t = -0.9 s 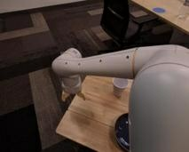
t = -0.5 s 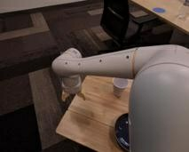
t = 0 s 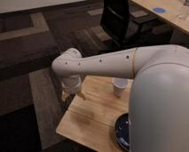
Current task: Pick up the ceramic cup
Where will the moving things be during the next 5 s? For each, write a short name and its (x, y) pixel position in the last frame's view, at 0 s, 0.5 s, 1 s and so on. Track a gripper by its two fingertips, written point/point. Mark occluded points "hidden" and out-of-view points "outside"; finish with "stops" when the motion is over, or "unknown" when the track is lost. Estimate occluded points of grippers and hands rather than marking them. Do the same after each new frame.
robot's right gripper: (67, 100)/(85, 98) (67, 100)/(85, 98) (67, 101)/(86, 99) (80, 101)/(97, 102) (95, 104)/(113, 107) (99, 104)/(117, 107) (128, 106)/(148, 113) (134, 107)/(154, 115) (140, 105)/(160, 113) (145, 103)/(163, 112) (143, 104)/(160, 113)

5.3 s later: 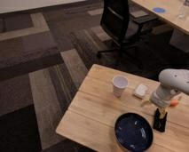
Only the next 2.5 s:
black smartphone: (160, 120) (160, 120) (160, 120) (160, 119) (159, 115) (158, 111)
robot's right gripper: (143, 105)/(161, 115) (150, 107)/(168, 117) (149, 110)/(168, 119) (149, 111)/(167, 119) (153, 114)/(163, 118) (157, 105)/(159, 105)

